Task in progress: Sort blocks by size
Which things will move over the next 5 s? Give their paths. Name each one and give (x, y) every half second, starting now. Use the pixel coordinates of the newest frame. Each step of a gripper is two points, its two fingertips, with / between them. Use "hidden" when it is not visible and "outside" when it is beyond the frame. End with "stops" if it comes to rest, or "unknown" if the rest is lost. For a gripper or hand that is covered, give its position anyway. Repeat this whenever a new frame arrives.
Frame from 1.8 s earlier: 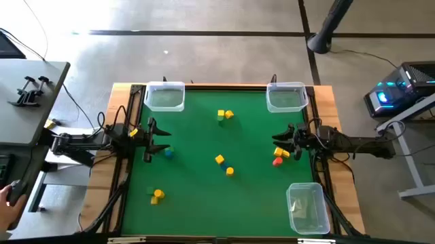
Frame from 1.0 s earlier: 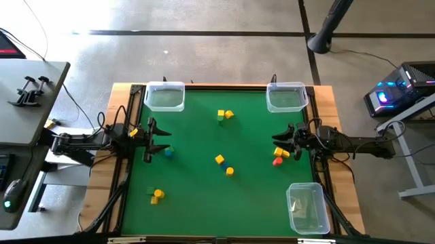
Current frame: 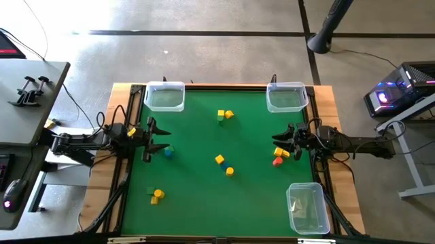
robot's left gripper: (171, 135)/(170, 145) (171, 135)/(169, 146) (169, 124)/(169, 133) (164, 124)/(168, 132) (157, 135)/(160, 145) (153, 141)/(157, 153) (153, 139)/(158, 151) (151, 143)/(157, 153) (154, 142)/(160, 149) (155, 146)/(158, 150) (155, 130)/(158, 133)

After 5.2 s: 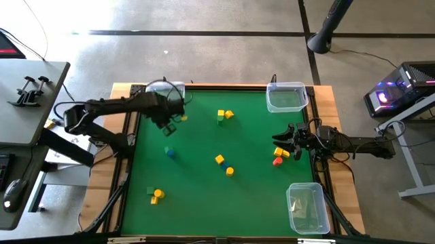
robot's left gripper: (159, 116)/(161, 119) (164, 93)/(167, 95) (162, 98)/(166, 100) (163, 99)/(167, 102) (163, 96)/(169, 100) (171, 86)/(177, 91) (210, 106)/(210, 116) (225, 118)/(225, 127) (222, 115)/(223, 123) stops

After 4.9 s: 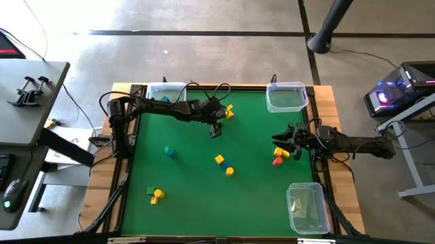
long green cylinder: (220, 119) hidden (224, 129) (229, 132) (232, 134) (232, 136) (232, 137) (232, 139) (231, 140) (232, 140) (244, 121)
robot's left gripper: (221, 116)/(223, 124) (222, 119)/(223, 122) (228, 126)/(229, 130) (228, 129)/(228, 133) (228, 132)/(229, 136) (229, 131)/(229, 136) (229, 133)/(229, 138) (228, 136)/(229, 141) (228, 136)/(228, 142) (228, 135)/(228, 142) (221, 135)/(224, 145)
robot's right gripper: (273, 142)/(272, 137) (273, 142)/(272, 137) (275, 133)/(274, 129) (273, 134)/(273, 129) (272, 145)/(270, 137) (258, 148)/(258, 137) (243, 151)/(243, 138) (239, 147)/(239, 134) (235, 148)/(234, 138) (235, 146)/(234, 139) (245, 126)/(247, 120)

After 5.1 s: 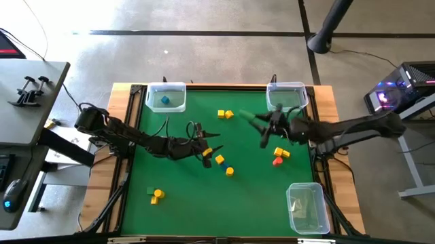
long green cylinder: (247, 116) (273, 91) (273, 93) (273, 94) (273, 95) (274, 97) hidden (274, 97) stops
robot's left gripper: (221, 136)/(223, 146) (216, 135)/(220, 144) (211, 140)/(214, 149) (211, 140)/(214, 149) (211, 140)/(214, 149) (211, 140)/(214, 149) (210, 140)/(214, 149) (211, 140)/(215, 149) (213, 142)/(216, 151) stops
robot's right gripper: (250, 119)/(253, 114) (275, 95)/(280, 91) (277, 95)/(282, 93) (274, 96)/(279, 94) (273, 97)/(279, 93) (276, 91)/(283, 86) (274, 97)/(280, 91) (260, 131)/(263, 122) (256, 143)/(258, 133) (250, 150)/(253, 140) (264, 154)/(267, 145)

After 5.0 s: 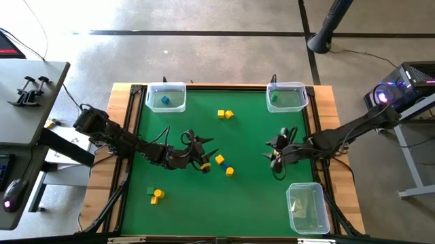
yellow block: hidden hidden hidden hidden hidden (290, 174) (296, 201) hidden (298, 197) hidden (298, 197)
robot's left gripper: (215, 140)/(219, 149) (215, 140)/(219, 149) (215, 140)/(219, 149) (215, 140)/(219, 149) (214, 140)/(218, 149) (214, 141)/(218, 150) (214, 141)/(218, 150) (214, 141)/(218, 150) (214, 141)/(218, 150) (215, 141)/(219, 150) (219, 150)/(222, 160)
robot's right gripper: (264, 154)/(267, 145) (289, 158)/(294, 150) (285, 156)/(289, 150) (286, 155)/(287, 153) (289, 145)/(289, 145) (292, 166)/(292, 166) (302, 202)/(302, 202) (302, 198)/(303, 196) (297, 197)/(301, 191) (268, 172)/(271, 165) (242, 183)/(242, 176)

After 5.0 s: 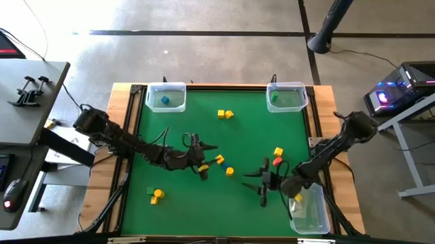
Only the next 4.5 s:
robot's left gripper: (219, 150)/(222, 160) (208, 167)/(210, 178) (167, 183)/(170, 193) (139, 188)/(140, 198) (143, 183)/(145, 196) (150, 183)/(151, 195) (152, 184)/(154, 194) (155, 187)/(155, 194) (146, 170)/(147, 175) (174, 126)/(176, 132)

